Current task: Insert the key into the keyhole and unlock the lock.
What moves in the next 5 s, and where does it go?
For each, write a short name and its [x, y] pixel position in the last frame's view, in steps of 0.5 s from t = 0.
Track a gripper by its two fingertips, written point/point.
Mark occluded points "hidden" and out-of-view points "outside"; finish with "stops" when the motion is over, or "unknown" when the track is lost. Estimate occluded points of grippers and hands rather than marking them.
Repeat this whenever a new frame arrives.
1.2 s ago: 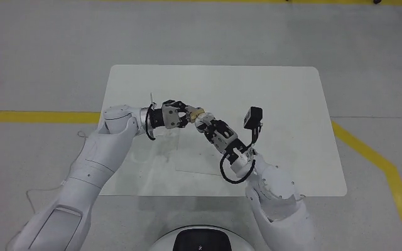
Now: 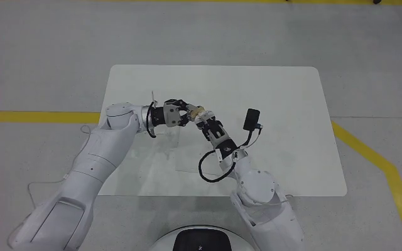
brass padlock: [194, 112] [191, 96] [190, 97] [193, 100] [193, 100] [194, 100] [195, 98] [198, 97] [202, 108] [209, 132] [217, 132]
small silver key: hidden [196, 103] [196, 104] [200, 108] [200, 109] [200, 109] [204, 106] [208, 105] [209, 117] [212, 143] [219, 142]
robot's left gripper: [203, 110]/[203, 110] [194, 91]/[194, 91] [192, 91]/[192, 91] [194, 94]/[194, 94] [195, 94]/[195, 94] [195, 94]/[195, 94] [194, 92]/[194, 92] [195, 93]/[195, 93] [197, 96]/[197, 96] [209, 125]/[210, 125] [195, 125]/[216, 116]
robot's right gripper: [201, 111]/[201, 112] [207, 112]/[199, 128] [228, 101]/[201, 137] [209, 105]/[204, 116] [203, 103]/[200, 115] [200, 107]/[200, 107] [204, 105]/[204, 105] [207, 107]/[207, 108] [227, 96]/[225, 102] [261, 81]/[253, 109] [261, 81]/[253, 109]

